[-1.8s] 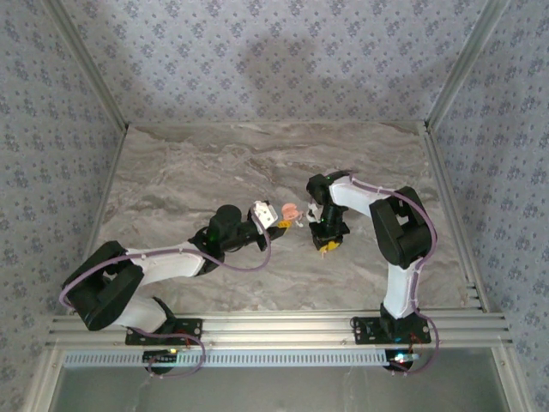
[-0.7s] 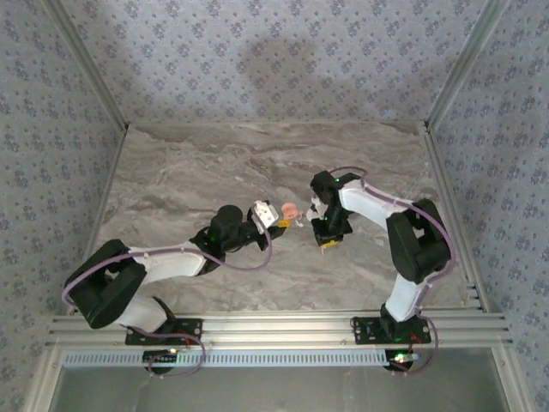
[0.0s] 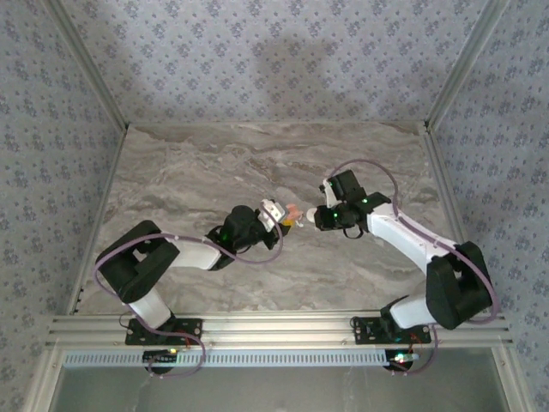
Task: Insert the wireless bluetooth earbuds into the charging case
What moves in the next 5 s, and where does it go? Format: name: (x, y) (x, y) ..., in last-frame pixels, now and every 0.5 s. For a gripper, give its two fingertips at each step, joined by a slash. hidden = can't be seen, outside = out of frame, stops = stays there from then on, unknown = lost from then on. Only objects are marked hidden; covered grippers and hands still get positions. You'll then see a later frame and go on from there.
robot's right gripper: (318, 221)/(321, 221) (313, 204)/(316, 203) (304, 201)/(307, 200) (303, 204)/(306, 203) (303, 205)/(306, 204) (303, 205)/(306, 204) (303, 208)/(306, 207) (303, 211)/(306, 209) (305, 209)/(308, 207) (308, 213)/(311, 210) (307, 214)/(309, 212)

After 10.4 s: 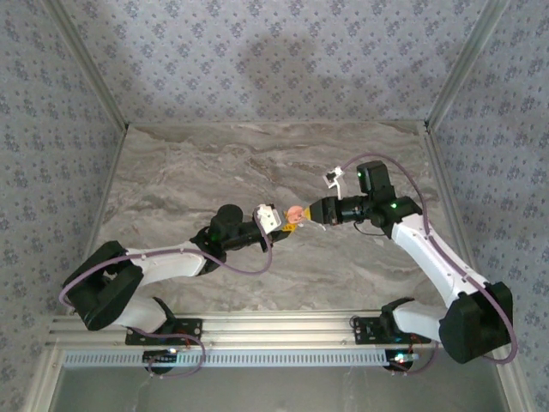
pink charging case: (293, 215) (293, 215) (293, 218) (290, 215) (270, 215) (264, 213) (263, 212) (263, 211) (265, 211) (271, 212) (278, 213)
pink earbud: (297, 216) (297, 217) (297, 220) (293, 217) (273, 216) (268, 214) (267, 213) (266, 212) (268, 212) (275, 213) (281, 214)
pink earbud: hidden hidden hidden (300, 215) (300, 215) (300, 215) (300, 215) (299, 217) (297, 216) (295, 210) (292, 204)
robot's left gripper: (293, 220)/(295, 224) (293, 221)/(294, 225) (292, 223)/(294, 227) (288, 221)/(290, 224) (266, 221)/(268, 224) (262, 218)/(264, 220) (261, 217)/(264, 219) (261, 217)/(264, 219) (261, 217)/(264, 219) (262, 217)/(264, 220) (273, 219)/(275, 222)
robot's right gripper: (305, 214)/(308, 213) (304, 215)/(306, 215) (303, 219)/(304, 219) (309, 208)/(316, 207) (303, 202)/(314, 202) (293, 210)/(303, 210) (296, 212)/(307, 211) (296, 215)/(304, 214) (298, 216)/(303, 215) (296, 209)/(300, 208) (296, 194)/(300, 192)

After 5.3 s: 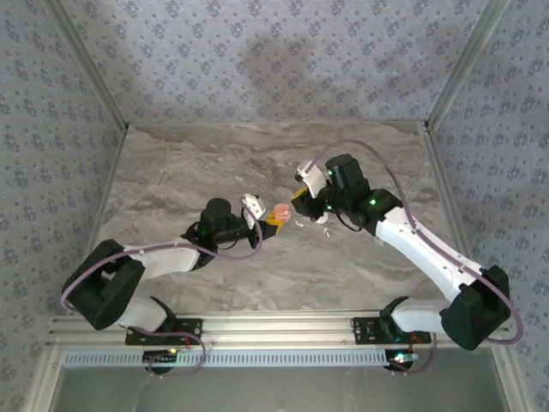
pink earbud: (291, 200) (282, 209) (279, 212) (278, 213) (278, 214) (278, 214) (277, 214) (278, 215) hidden hidden hidden
robot's right gripper: (292, 201)/(295, 198) (285, 210)/(287, 206) (282, 214)/(285, 209) (281, 213)/(283, 209) (281, 213)/(283, 208) (280, 213)/(282, 208) (280, 213)/(283, 207) (280, 210)/(283, 204) (279, 213)/(282, 208) (281, 216)/(283, 211) (279, 221)/(284, 210)

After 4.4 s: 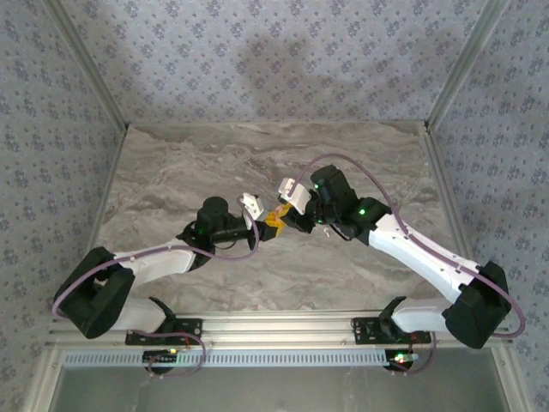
pink charging case: (280, 215) (282, 218) (285, 220) (287, 221) (287, 221) (287, 220) (287, 220) (287, 220) (286, 220) (278, 215) (263, 209)
robot's left gripper: (282, 220)/(283, 224) (282, 222)/(284, 225) (283, 224)/(285, 227) (284, 227)/(286, 230) (285, 226)/(286, 229) (286, 225)/(287, 229) (286, 225)/(287, 229) (286, 225)/(287, 228) (285, 224)/(286, 228) (277, 215)/(280, 217) (258, 212)/(261, 212)
robot's right gripper: (281, 215)/(283, 209) (279, 220)/(283, 211) (287, 213)/(293, 202) (286, 205)/(292, 196) (282, 211)/(287, 204) (285, 216)/(289, 210) (296, 212)/(301, 205) (286, 217)/(291, 212) (294, 220)/(297, 213) (303, 209)/(312, 206) (303, 211)/(313, 210)

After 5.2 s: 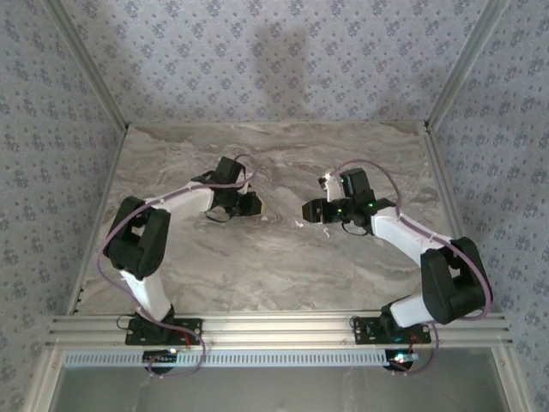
white charging case: (320, 216) (320, 216) (320, 216) (320, 216) (320, 216) (320, 216) (320, 216) (321, 217) hidden (288, 204) (274, 210)
robot's left gripper: (257, 211)/(259, 211) (250, 213)/(254, 212) (240, 214)/(250, 212) (228, 203)/(240, 202) (227, 207)/(239, 208) (228, 205)/(240, 205) (228, 205)/(240, 205) (229, 205)/(241, 206) (242, 206)/(253, 206) (262, 195)/(271, 195) (265, 202)/(273, 202)
robot's right gripper: (302, 212)/(312, 211) (300, 211)/(310, 210) (298, 210)/(309, 209) (307, 211)/(321, 209) (318, 217)/(335, 213) (314, 217)/(331, 212) (313, 221)/(329, 216) (315, 220)/(327, 216) (312, 206)/(325, 202) (281, 212)/(290, 203) (271, 219)/(279, 207)

